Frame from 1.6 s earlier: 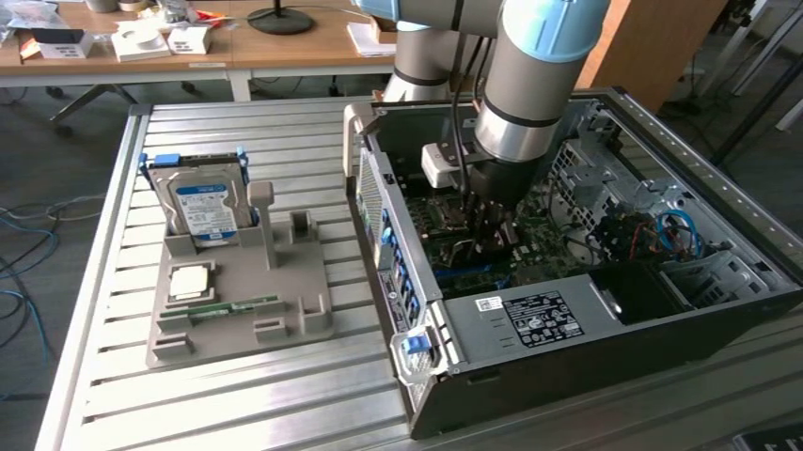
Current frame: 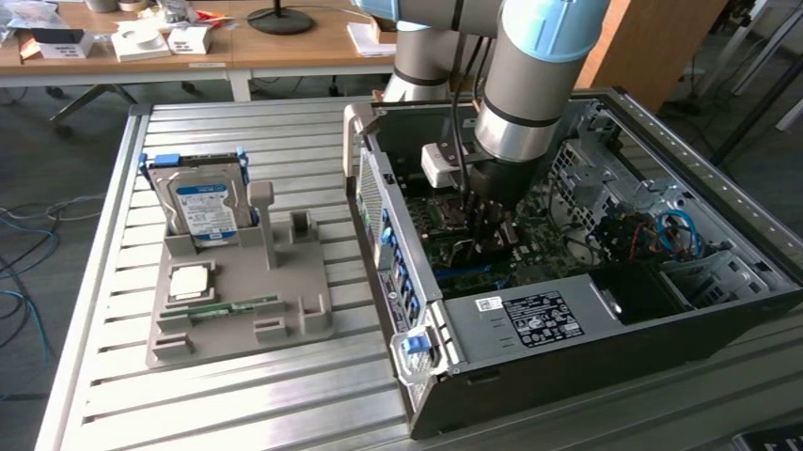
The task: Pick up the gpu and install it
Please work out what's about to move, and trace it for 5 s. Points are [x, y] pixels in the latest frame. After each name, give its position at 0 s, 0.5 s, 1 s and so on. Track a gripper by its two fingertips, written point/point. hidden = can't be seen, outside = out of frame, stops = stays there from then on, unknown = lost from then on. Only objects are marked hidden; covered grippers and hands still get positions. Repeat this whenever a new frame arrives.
gripper: [473, 245]/[478, 255] [473, 245]/[478, 255] [473, 245]/[478, 255] [473, 245]/[478, 255] [472, 241]/[480, 258] [471, 239]/[481, 260] [471, 238]/[482, 259] [472, 235]/[483, 256] [473, 230]/[484, 251] [475, 224]/[487, 245] [478, 216]/[490, 237]

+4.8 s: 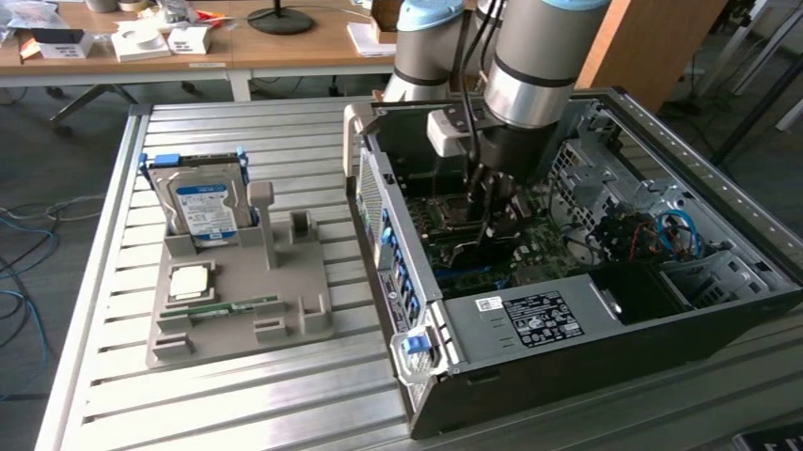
gripper: [477, 219]/[489, 240] [480, 211]/[491, 232] [482, 203]/[494, 224] [485, 195]/[497, 216] [487, 188]/[500, 210] [489, 182]/[502, 203] [491, 177]/[504, 198] stops

